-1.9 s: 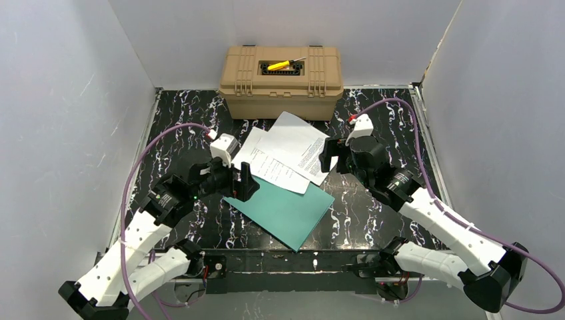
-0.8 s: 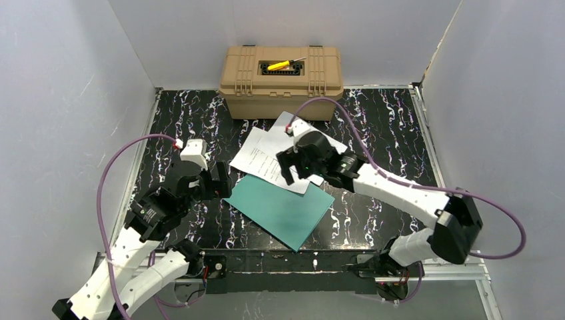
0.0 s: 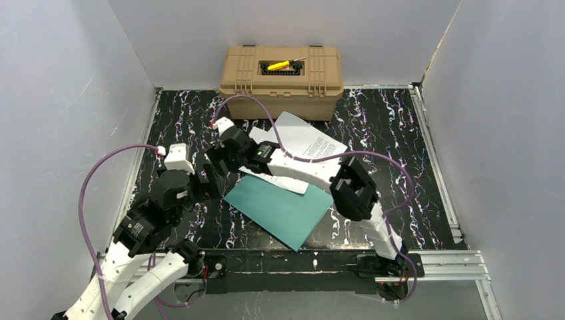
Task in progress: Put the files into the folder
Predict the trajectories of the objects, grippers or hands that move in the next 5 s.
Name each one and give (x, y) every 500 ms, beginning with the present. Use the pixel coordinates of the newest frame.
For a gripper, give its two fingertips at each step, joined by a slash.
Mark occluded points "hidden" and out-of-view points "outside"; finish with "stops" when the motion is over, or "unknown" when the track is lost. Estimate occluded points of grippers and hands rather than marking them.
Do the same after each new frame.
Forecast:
white sheet with printed paragraphs: (301, 148) (301, 148) (301, 148) (313, 147) (337, 147) (358, 131) (361, 125) stops
white printed form sheet: (277, 160) (277, 160) (277, 160) (294, 157) (322, 156) (347, 142) (353, 138) stops
robot's left gripper: (189, 178)/(220, 178) (188, 178)/(219, 178) (188, 178)/(219, 178) (188, 178)/(219, 178) (188, 178)/(219, 178) (189, 178)/(220, 178) (193, 178)/(224, 179) (206, 195)/(234, 193) (226, 222)/(251, 215) (244, 222)/(267, 214) (255, 207)/(278, 202)
robot's right gripper: (215, 169)/(235, 156) (202, 179)/(220, 168) (207, 177)/(226, 167) (226, 165)/(246, 157) (257, 151)/(278, 146) (282, 154)/(303, 151) (303, 162)/(325, 160) (301, 177)/(323, 173) (300, 189)/(320, 183) (302, 199)/(320, 194) (309, 207)/(327, 204)

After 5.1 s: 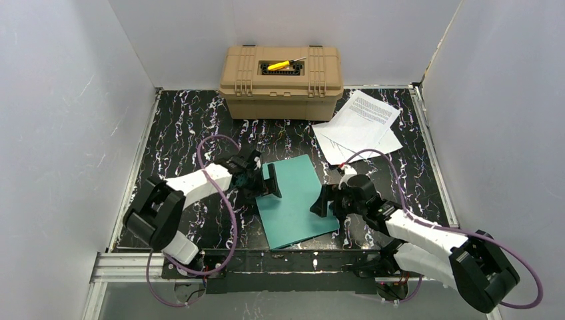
robot's left gripper: (257, 201)/(280, 197) (259, 183)/(283, 180) (246, 196)/(270, 194) (246, 215)/(264, 212) (250, 218)/(262, 216) (253, 217)/(260, 216) stops
robot's right gripper: (311, 209)/(328, 206) (314, 210)/(333, 210) (320, 210)/(340, 210) (319, 213)/(340, 213) (318, 214)/(339, 214) (318, 213)/(338, 213) (315, 212)/(335, 212) (313, 211)/(331, 213) (311, 211)/(329, 212) (313, 212)/(326, 215) (318, 211)/(319, 211)

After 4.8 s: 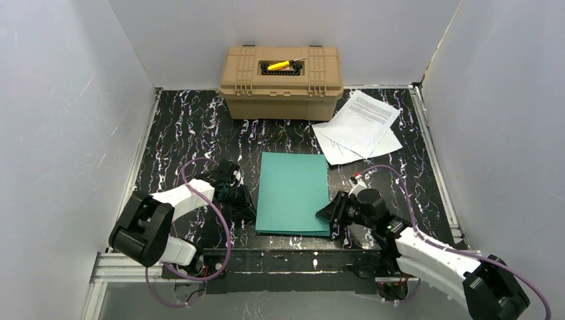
teal folder: (293, 193) (293, 191) (297, 185) (308, 178) (311, 179) (301, 179) (299, 179) (303, 181) (303, 187) (303, 194) (302, 199)
robot's left gripper: (253, 218)/(257, 217) (251, 218)/(255, 217) (240, 208)/(255, 205) (244, 180)/(264, 178) (252, 164)/(272, 161) (257, 156)/(276, 151) (261, 159)/(268, 158) (263, 161)/(265, 161) (257, 166)/(259, 166) (238, 177)/(247, 178) (218, 177)/(238, 180)
robot's right gripper: (316, 213)/(322, 214) (319, 209)/(319, 209) (319, 195)/(319, 195) (320, 182)/(320, 182) (305, 185)/(305, 185) (290, 187)/(290, 187) (282, 190)/(282, 190) (263, 198)/(275, 191) (272, 198)/(299, 182) (289, 202)/(316, 191) (292, 203)/(317, 197)

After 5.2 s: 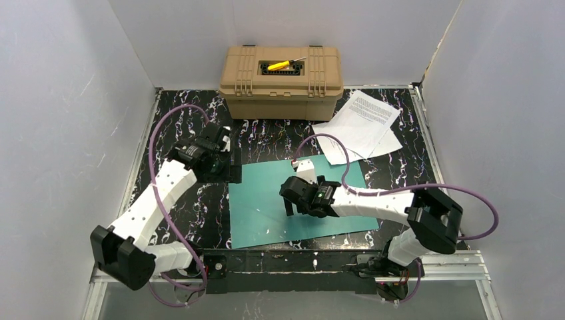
teal folder: (302, 201) (302, 201) (302, 201) (295, 197) (286, 192) (284, 188) (288, 189) (291, 190) stops
robot's right gripper: (292, 205)/(316, 200) (291, 206)/(315, 203) (289, 198)/(312, 196) (294, 193)/(306, 193) (289, 187)/(298, 188) (287, 183)/(296, 183) (293, 183)/(301, 182) (293, 186)/(308, 185) (303, 175)/(326, 172) (342, 148)/(367, 152) (357, 149)/(378, 159)

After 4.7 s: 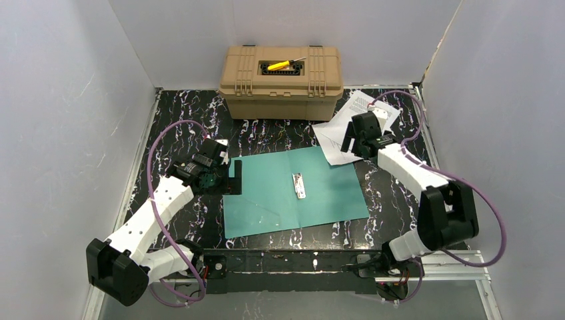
robot's right gripper: (350, 148)/(374, 154) (357, 146)/(377, 156) (357, 141)/(375, 153) (357, 140)/(374, 152) (358, 138)/(375, 150) (357, 135)/(373, 146) (356, 136)/(371, 148) (355, 136)/(363, 142) (357, 142)/(358, 143) (365, 134)/(365, 134) (370, 137)/(370, 137)

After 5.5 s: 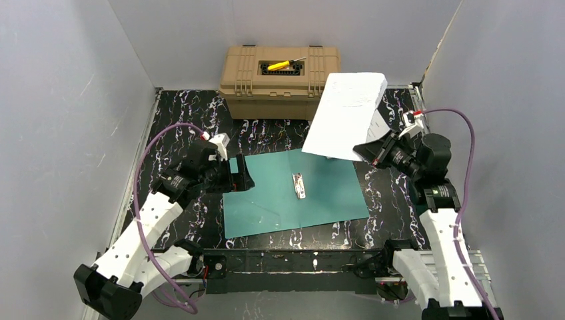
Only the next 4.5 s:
white sheet with printed paragraphs: (345, 116) (323, 112) (318, 100) (301, 103) (264, 125) (264, 122) (263, 132) (261, 140) (258, 149) (258, 167)
robot's left gripper: (228, 184)/(253, 185) (247, 159)/(266, 159) (262, 141)/(274, 139) (264, 132)/(274, 130) (263, 135)/(272, 134) (253, 149)/(259, 151) (255, 149)/(259, 150) (256, 151)/(256, 151) (251, 162)/(252, 163) (255, 185)/(255, 187)
robot's right gripper: (355, 146)/(355, 146) (346, 150)/(346, 150) (345, 142)/(345, 142) (329, 142)/(329, 142) (296, 160)/(296, 160) (300, 160)/(300, 160) (295, 171)/(295, 171) (300, 175)/(300, 175) (302, 180)/(312, 166) (301, 183)/(308, 164)

